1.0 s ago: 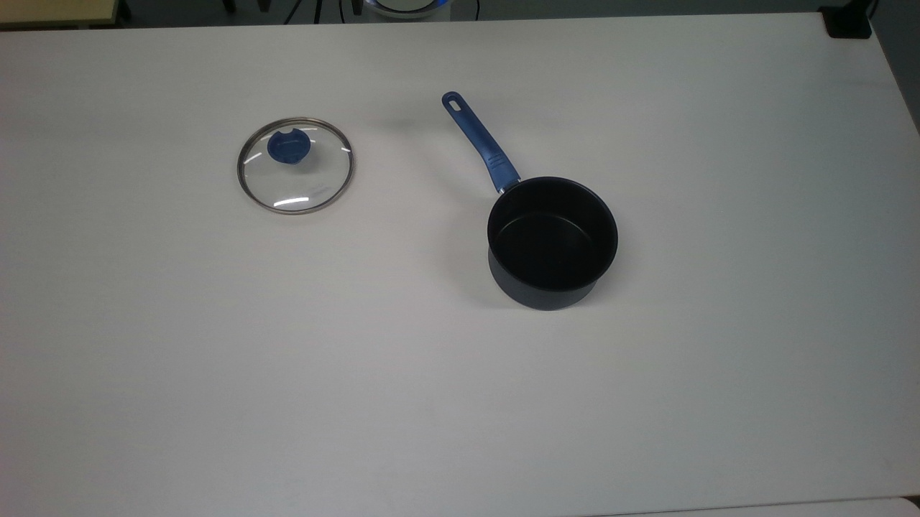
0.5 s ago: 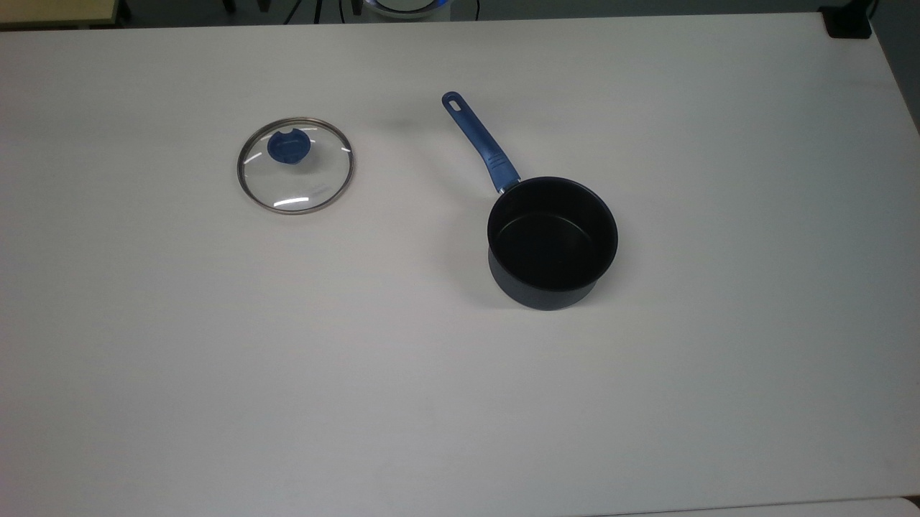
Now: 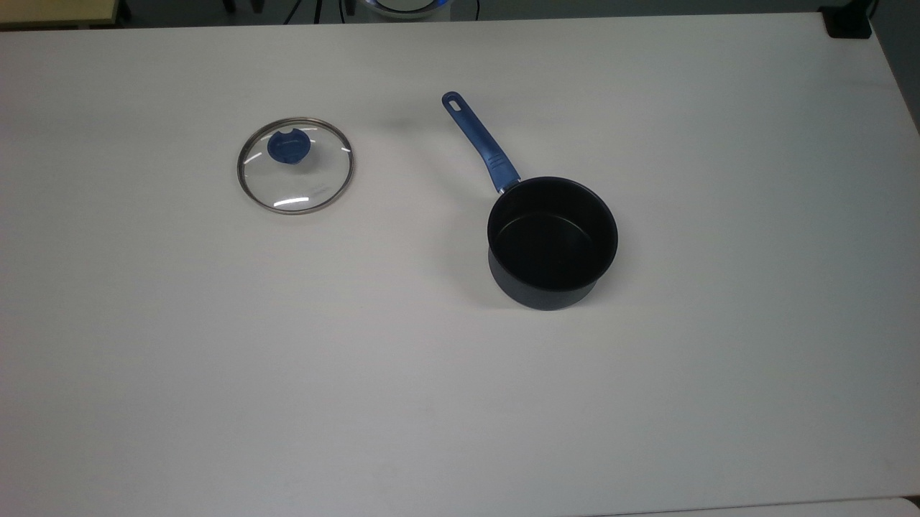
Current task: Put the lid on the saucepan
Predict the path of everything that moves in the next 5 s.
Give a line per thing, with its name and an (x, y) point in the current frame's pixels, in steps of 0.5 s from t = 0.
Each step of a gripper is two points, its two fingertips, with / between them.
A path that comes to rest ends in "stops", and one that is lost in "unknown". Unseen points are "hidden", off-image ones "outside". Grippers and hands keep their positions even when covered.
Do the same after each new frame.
glass lid with blue knob: (295, 165) (295, 165) (295, 165) (294, 165) (293, 161) (318, 146) (467, 174) (544, 210) (550, 232) stops
gripper: (264, 9)/(348, 11) (222, 69)/(295, 68) (255, 138)/(317, 138) (262, 152)/(320, 152) (271, 158)/(313, 160) (270, 116)/(317, 118) (437, 125)/(490, 128) (540, 190)/(588, 195) (532, 218)/(582, 225) (527, 210)/(597, 221) (381, 30)/(464, 52)

